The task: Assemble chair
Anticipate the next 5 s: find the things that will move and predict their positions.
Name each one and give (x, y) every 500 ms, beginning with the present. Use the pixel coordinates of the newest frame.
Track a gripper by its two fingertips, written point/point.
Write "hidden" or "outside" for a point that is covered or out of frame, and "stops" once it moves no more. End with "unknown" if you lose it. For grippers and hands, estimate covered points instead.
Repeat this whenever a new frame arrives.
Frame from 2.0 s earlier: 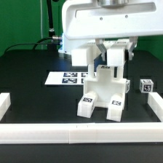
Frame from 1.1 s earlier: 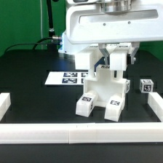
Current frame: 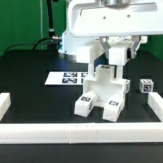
white chair backrest: (111, 47) (108, 47) (107, 49) (107, 51) (106, 53) (107, 55) (110, 55) (111, 57) (110, 60) (109, 67) (105, 70)
white chair seat with legs: (102, 93) (102, 93) (102, 93) (102, 94) (102, 94) (103, 94) (106, 94) (106, 93) (106, 93) (105, 94) (101, 94)
gripper: (114, 58)/(128, 58) (110, 59)/(124, 60) (110, 61)/(123, 62) (111, 64)/(124, 64) (109, 65)/(122, 66) (110, 66)/(123, 66) (114, 66)/(127, 67) (112, 67)/(125, 68) (113, 70)/(126, 72) (110, 77)/(123, 78) (108, 83)/(120, 84)

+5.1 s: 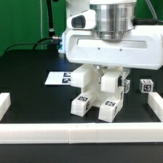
white chair backrest: (103, 71) (104, 70) (107, 70) stops
white chair seat with legs: (100, 94) (99, 92) (100, 86) (100, 86) (100, 87) (98, 90) (97, 91) (95, 92) stops
gripper: (106, 83)/(119, 85) (97, 82)/(120, 85) (93, 83)/(122, 86) (94, 78)/(123, 80) (95, 71)/(125, 72) (99, 82)/(128, 84) (94, 88)/(122, 91) (82, 79)/(112, 80) (85, 49)/(116, 48) (86, 49)/(116, 47) (80, 44)/(108, 40)

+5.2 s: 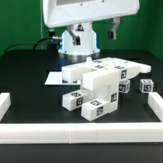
white chair backrest: (107, 70) (107, 70) (107, 70) (107, 70) (107, 70) (110, 72) (116, 74) (119, 76) (126, 81) (130, 83) (132, 84)
white chair seat with legs: (94, 93) (94, 93) (94, 93) (94, 93) (94, 93) (96, 95) (99, 98) (100, 99) (105, 104) (108, 106) (110, 107)
gripper: (80, 45)/(107, 40) (81, 55)/(100, 48) (76, 55)/(96, 49) (78, 61)/(96, 56) (79, 69)/(97, 64) (81, 73)/(100, 68) (83, 77)/(103, 72) (84, 76)/(106, 71) (92, 80)/(117, 75) (94, 84)/(120, 80) (95, 78)/(120, 74)

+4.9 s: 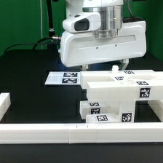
gripper: (93, 81)/(118, 77) (115, 70)/(139, 67) (118, 72)/(141, 70) (127, 75)/(151, 73) (135, 80)/(158, 79) (139, 82)/(162, 82) (139, 83)/(162, 83) (136, 87)/(158, 87) (141, 87)/(152, 87) (142, 82)/(152, 82) (137, 57)/(147, 56)

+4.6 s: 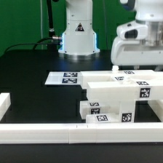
white tagged cube nut: hidden (141, 53) (131, 56) (130, 54) (129, 52) (129, 54) (130, 61) (131, 67) (131, 69) (128, 69) (131, 69)
gripper: (142, 78)/(152, 77) (135, 55)/(146, 54) (125, 58)/(137, 56) (124, 53)/(136, 51) (119, 53)/(132, 51) (119, 55)/(133, 53) (121, 64)/(134, 62) (122, 70)/(135, 68) (122, 72)/(135, 70) (121, 72)/(134, 70) (121, 71)/(134, 69)

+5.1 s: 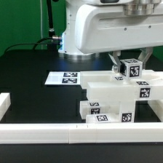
white tagged cube nut: (131, 69) (131, 70) (130, 67) (129, 70) (128, 72) (128, 72) (128, 72) (128, 72) (126, 73) (125, 73) (123, 73)
gripper: (122, 72)/(135, 70) (122, 72)/(136, 71) (121, 70)/(135, 69) (121, 70)/(134, 68) (120, 74)/(133, 72) (120, 75)/(133, 73) (120, 75)/(133, 73) (119, 75)/(132, 73) (121, 74)/(136, 75) (118, 73)/(130, 76) (114, 72)/(135, 78)

